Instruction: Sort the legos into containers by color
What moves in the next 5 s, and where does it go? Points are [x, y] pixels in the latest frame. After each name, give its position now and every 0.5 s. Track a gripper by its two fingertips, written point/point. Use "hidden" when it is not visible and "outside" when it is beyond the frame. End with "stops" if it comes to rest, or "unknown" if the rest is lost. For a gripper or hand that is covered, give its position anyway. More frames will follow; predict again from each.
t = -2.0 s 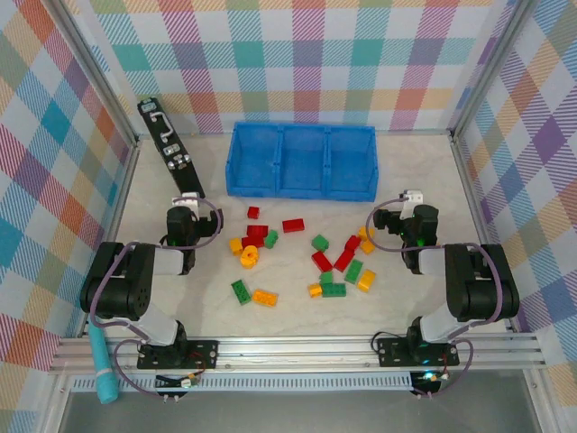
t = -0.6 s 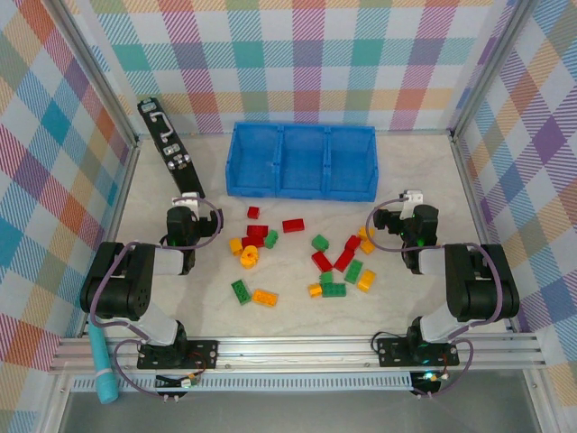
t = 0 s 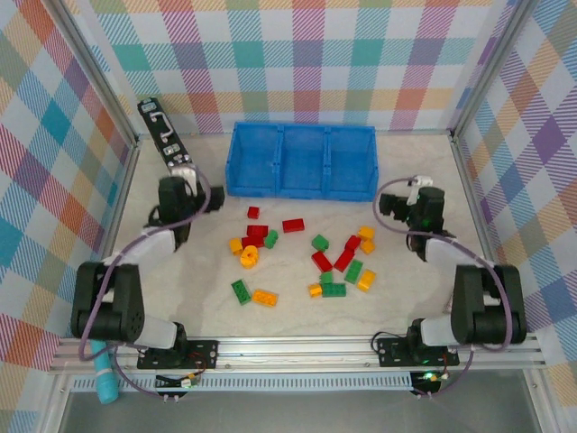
small yellow brick: [366, 233] [366, 233] [366, 233] [366, 233] [366, 233] [367, 233] [363, 220] [355, 195] [350, 180] hidden hidden
robot's left gripper: [186, 189]/[216, 188] [148, 97]/[191, 101] [176, 121]/[213, 136] [209, 137]/[235, 162] [218, 142]/[240, 166] [218, 143]/[241, 166] [219, 145]/[242, 168] stops
robot's right gripper: [387, 196]/[417, 199] [383, 194]/[411, 204] [366, 215]/[392, 230] [361, 226]/[386, 239] [358, 227]/[379, 236] [361, 227]/[373, 231] [363, 187]/[375, 189] [349, 170]/[360, 170] [340, 173]/[359, 171] [340, 171]/[365, 172] [346, 225]/[366, 232]

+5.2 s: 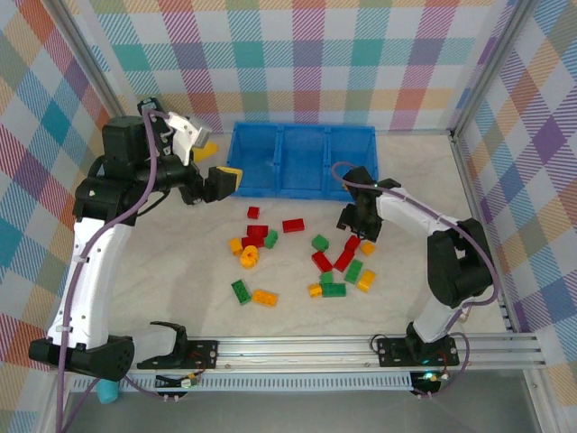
small red brick: [352, 243] hidden hidden hidden hidden hidden [300, 176] stops
robot's right gripper: [345, 229]/[364, 236] [345, 237]/[360, 243] [346, 241]/[355, 244] [312, 170]/[322, 170] [297, 175]/[306, 170] [293, 174]/[305, 167] [305, 185]/[320, 176] [309, 235]/[329, 226] [310, 243]/[325, 237] [313, 235]/[322, 231] [270, 145]/[277, 139]

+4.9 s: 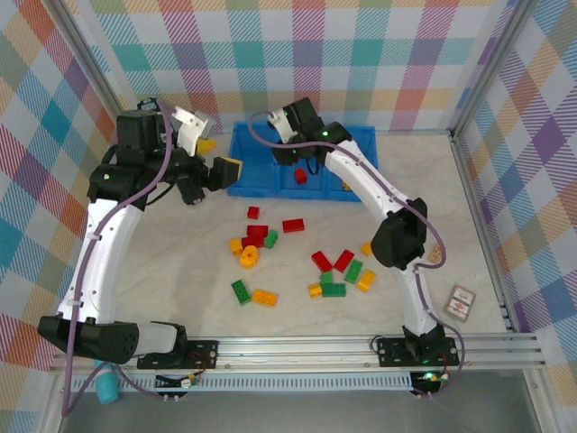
long red brick: [322, 262] [322, 262] [322, 262] [322, 262] [322, 262] [323, 262] [323, 262] [314, 216] hidden [306, 180] [305, 180]
robot's right gripper: [278, 154]/[287, 149] [256, 161]/[262, 154] [248, 183]/[252, 172] [248, 185]/[254, 167] [285, 181]/[302, 163] [309, 248]/[331, 237] [309, 265]/[326, 257] [305, 229]/[314, 224] [304, 169]/[313, 163] [298, 172]/[307, 165] [288, 182]/[301, 170]

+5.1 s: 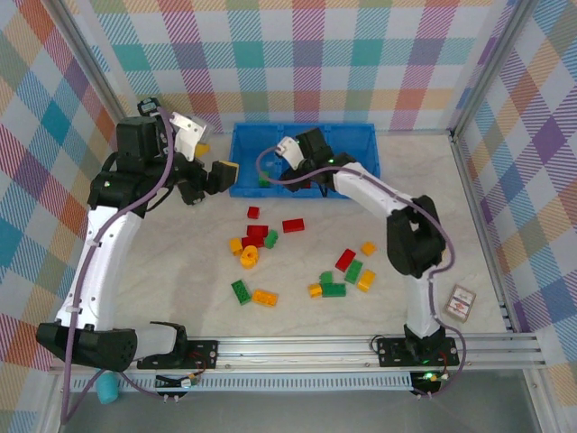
long red brick: [293, 226] [293, 226] [293, 226] [293, 226] [295, 226] [299, 226] hidden hidden hidden [307, 157] [307, 157]
robot's right gripper: [285, 179]/[298, 164] [284, 208]/[299, 194] [288, 218]/[312, 217] [282, 225]/[309, 224] [285, 227]/[309, 224] [293, 226]/[311, 222] [297, 168]/[315, 161] [298, 157]/[313, 149] [297, 154]/[316, 145] [297, 145]/[313, 138] [333, 184]/[352, 185]

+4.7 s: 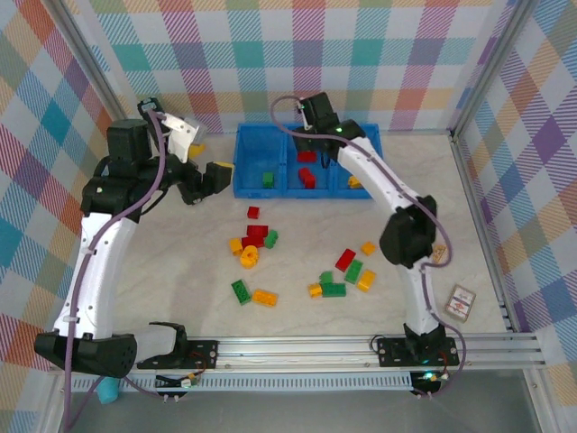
long red brick: [345, 260] [345, 260] [345, 260] [345, 260] [345, 260] [333, 231] hidden hidden [314, 168] stops
robot's right gripper: [302, 138]/[320, 133] [340, 215]/[358, 219] [344, 243]/[359, 251] [343, 250]/[358, 258] [338, 253]/[352, 260] [336, 247]/[345, 250] [307, 163]/[316, 161] [298, 152]/[305, 148] [305, 138]/[318, 133] [309, 143]/[329, 136] [369, 177]/[398, 181]

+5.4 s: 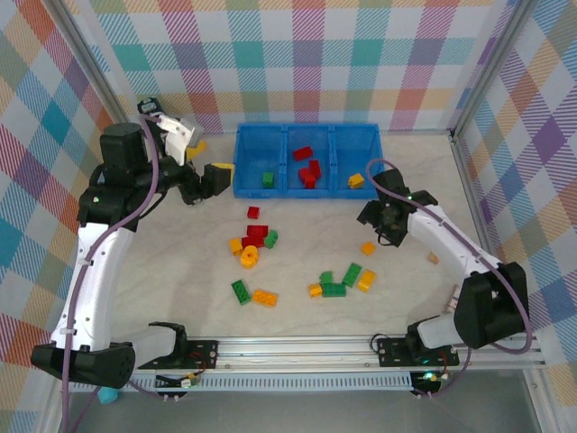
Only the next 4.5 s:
small yellow brick: [368, 248] [368, 248] [368, 248] [369, 224] [370, 205] hidden hidden [356, 170] stops
robot's right gripper: [367, 221]/[388, 235] [362, 232]/[381, 248] [362, 240]/[377, 254] [367, 247]/[376, 254] [366, 181]/[375, 183] [353, 150]/[362, 150] [352, 155]/[370, 156] [360, 158]/[379, 163] [368, 251]/[385, 261] [364, 279]/[380, 290]

